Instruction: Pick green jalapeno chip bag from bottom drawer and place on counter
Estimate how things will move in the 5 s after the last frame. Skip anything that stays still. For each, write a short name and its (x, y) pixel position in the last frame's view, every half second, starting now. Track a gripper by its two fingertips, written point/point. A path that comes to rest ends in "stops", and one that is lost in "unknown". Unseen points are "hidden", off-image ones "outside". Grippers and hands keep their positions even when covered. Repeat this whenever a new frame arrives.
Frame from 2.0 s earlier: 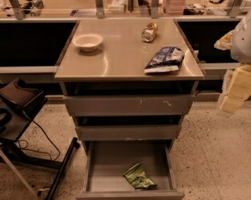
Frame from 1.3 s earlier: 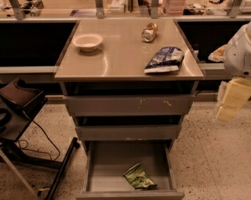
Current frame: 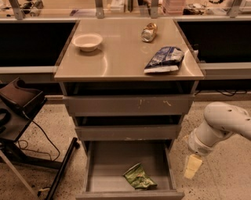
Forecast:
robot gripper with cream fingers: (187, 179)/(184, 139) (185, 180)/(183, 140) (172, 180)/(175, 142) (160, 180)/(167, 145) (158, 181)/(165, 147) (151, 183)/(157, 153) (148, 184)/(154, 155) (145, 182)/(152, 154) (144, 180)/(151, 155) (139, 180)/(148, 155) (134, 180)/(146, 155)

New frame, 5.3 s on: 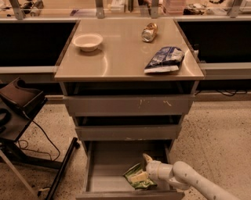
robot gripper with cream fingers: (131, 180)/(144, 155) (133, 176)/(150, 154) (135, 172)/(156, 152) (131, 172)/(152, 154) (127, 172)/(148, 157) (132, 174)/(154, 162) (133, 175)/(155, 164) (130, 177)/(152, 165) (127, 181)/(147, 167) (127, 183)/(145, 168) (130, 180)/(138, 174)

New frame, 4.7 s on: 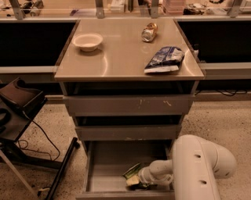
green jalapeno chip bag: (139, 178) (136, 178) (136, 178) (140, 167) (145, 156) (149, 150) (149, 157) (149, 147) (147, 120) (145, 95) (142, 74)
robot gripper with cream fingers: (127, 183)/(144, 168) (131, 179)/(138, 174) (134, 177)/(137, 175) (140, 166)/(143, 164) (145, 156)/(149, 154) (150, 151)/(154, 149) (151, 158)/(156, 155) (150, 148)/(155, 145) (148, 121)/(155, 118) (146, 95)/(153, 92) (143, 74)/(151, 71)

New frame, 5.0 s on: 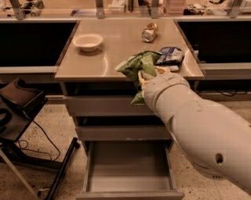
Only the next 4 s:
green jalapeno chip bag: (142, 74) (137, 63) (134, 42) (129, 29) (118, 36) (107, 42) (102, 38) (106, 37) (111, 35)
robot gripper with cream fingers: (143, 74)/(151, 71) (137, 63)/(145, 60) (134, 41)/(142, 37) (130, 28)/(137, 25) (118, 34)/(125, 31) (107, 40)/(112, 37) (101, 36)/(106, 34) (106, 34)/(111, 32) (111, 32)/(116, 30)

